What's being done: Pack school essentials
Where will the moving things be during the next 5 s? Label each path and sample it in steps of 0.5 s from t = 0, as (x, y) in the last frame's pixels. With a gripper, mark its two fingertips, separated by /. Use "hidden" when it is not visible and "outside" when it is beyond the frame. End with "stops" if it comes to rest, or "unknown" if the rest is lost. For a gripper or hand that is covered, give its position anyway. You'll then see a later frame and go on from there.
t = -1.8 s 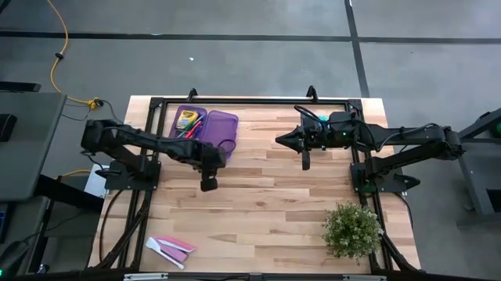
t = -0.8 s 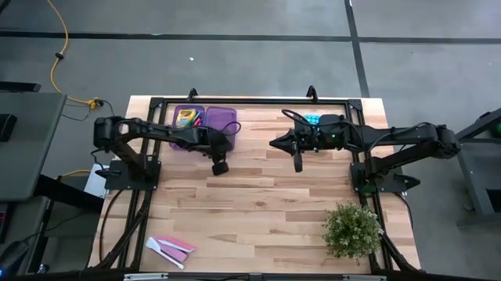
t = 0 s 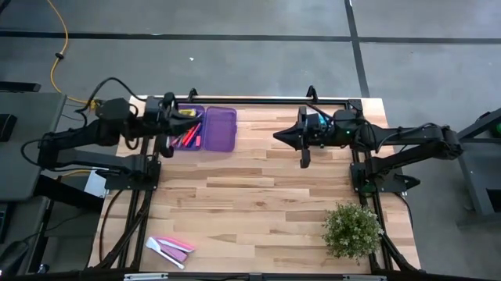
robot's left gripper: (201, 120)/(201, 120) (201, 126)/(201, 126) (196, 131)/(196, 131) (179, 140)/(179, 140) (189, 149)/(189, 149) (197, 154)/(197, 154) (197, 163)/(197, 163) stops
robot's right gripper: (273, 135)/(273, 135) (276, 135)/(276, 135) (276, 137)/(276, 137) (276, 137)/(276, 137) (276, 136)/(276, 136) (276, 136)/(276, 136) (276, 136)/(276, 136) (277, 137)/(277, 137) (279, 139)/(279, 139) (310, 150)/(310, 150) (324, 158)/(324, 158)

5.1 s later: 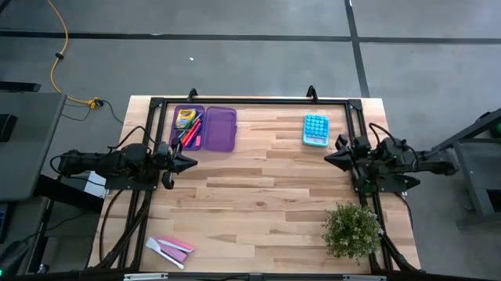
robot's right gripper: (324, 159)/(324, 159) (316, 159)/(316, 159) (314, 163)/(314, 163) stops

